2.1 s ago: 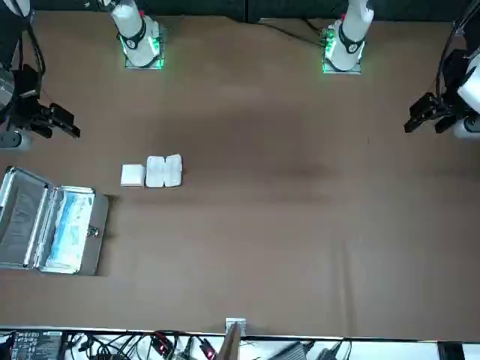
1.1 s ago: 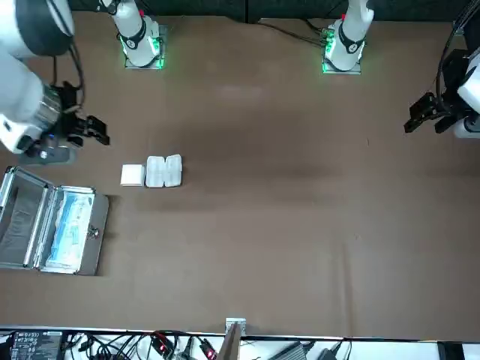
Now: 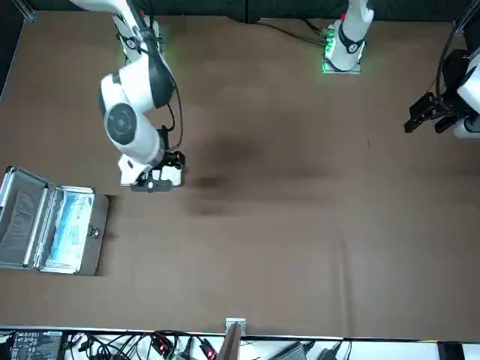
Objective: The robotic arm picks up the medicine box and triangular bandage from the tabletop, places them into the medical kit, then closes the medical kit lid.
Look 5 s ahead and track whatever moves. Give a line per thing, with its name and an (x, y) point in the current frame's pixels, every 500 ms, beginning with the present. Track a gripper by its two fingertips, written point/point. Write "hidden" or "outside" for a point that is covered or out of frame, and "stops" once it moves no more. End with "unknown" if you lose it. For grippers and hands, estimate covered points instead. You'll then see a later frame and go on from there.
white hinged medicine box: (163, 171) (163, 171) (163, 171) (163, 171) (163, 171) (163, 172) (161, 175) (148, 185) (122, 202) (92, 219) (77, 226)
left gripper: (181, 169)/(161, 170) (185, 171)/(167, 172) (187, 173)/(170, 174) (185, 173)/(171, 174) (184, 173)/(174, 174) (182, 174)/(176, 174) (178, 176)/(172, 177) (163, 182)/(157, 182) (134, 193)/(128, 194) (101, 205)/(95, 208) (83, 210)/(78, 213)

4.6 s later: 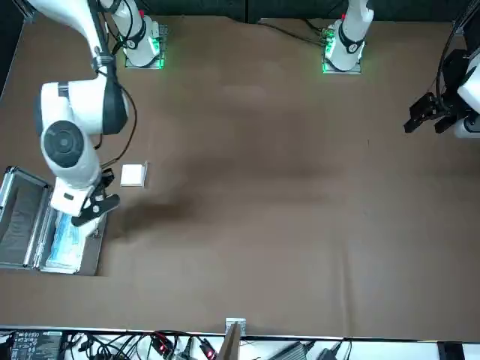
white hinged medicine box: (87, 222) (75, 227) (63, 232) (62, 228) (62, 223) (62, 218) (64, 216) (67, 213) stops
left gripper: (96, 207)/(90, 210) (81, 210)/(75, 213) (66, 213)/(61, 217) (61, 208)/(57, 211) (59, 201)/(54, 204) (57, 195)/(53, 198) (59, 191)/(51, 198) (63, 187)/(49, 200) (64, 187)/(51, 200) (72, 186)/(56, 201) (105, 177)/(89, 191)

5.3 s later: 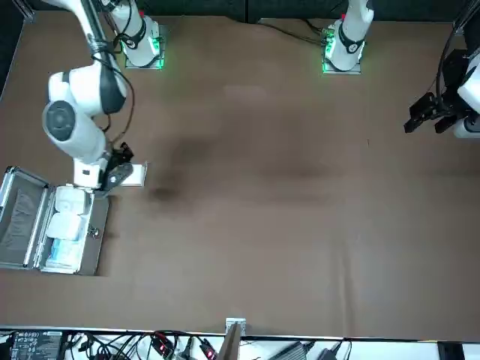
white triangular bandage packet: (133, 175) hidden (133, 175) (133, 175) (133, 175) (133, 175) (133, 175) hidden hidden (107, 197) (73, 215)
left gripper: (130, 170)/(113, 182) (151, 172)/(135, 181) (157, 174)/(140, 181) (156, 175)/(139, 180) (151, 177)/(140, 179) (147, 178)/(141, 179) (146, 179)/(140, 180) (142, 182)/(137, 183) (129, 187)/(123, 188) (110, 191)/(104, 192) (68, 205)/(63, 207)

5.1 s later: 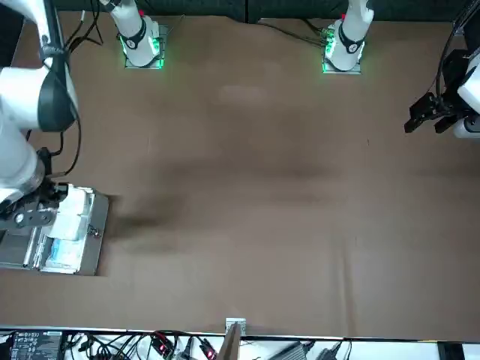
white triangular bandage packet: (66, 219) (60, 238) (56, 244) (46, 245) (43, 246) (41, 247) (39, 248) (40, 247) (42, 248) (46, 252) (59, 254)
left gripper: (61, 208)/(55, 210) (49, 231)/(45, 234) (44, 236)/(40, 240) (38, 238)/(34, 242) (35, 238)/(31, 243) (32, 239)/(28, 244) (30, 240)/(27, 244) (32, 239)/(28, 244) (38, 240)/(34, 245) (51, 246)/(46, 250) (62, 251)/(52, 253)

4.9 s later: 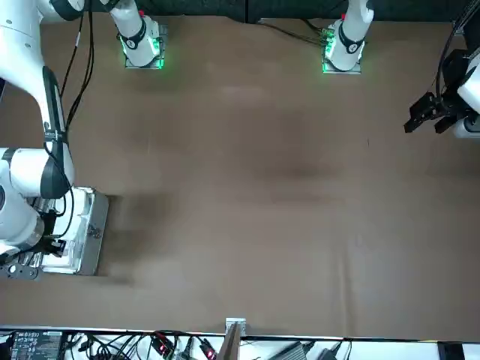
silver medical kit with hinged lid: (52, 224) (52, 224) (52, 224) (52, 224) (52, 224) (52, 224) (55, 225) (61, 227) (68, 229) stops
left gripper: (62, 250)/(54, 254) (63, 253)/(44, 251) (39, 233)/(21, 231) outside outside outside (11, 217)/(5, 223) (31, 221)/(20, 225) (51, 225)/(36, 226) (72, 204)/(52, 207) (94, 178)/(69, 184)

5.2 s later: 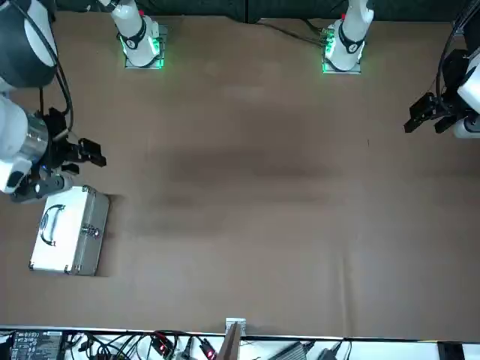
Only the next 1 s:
left gripper: (104, 165)/(78, 173) (91, 141)/(62, 147) (75, 122)/(46, 126)

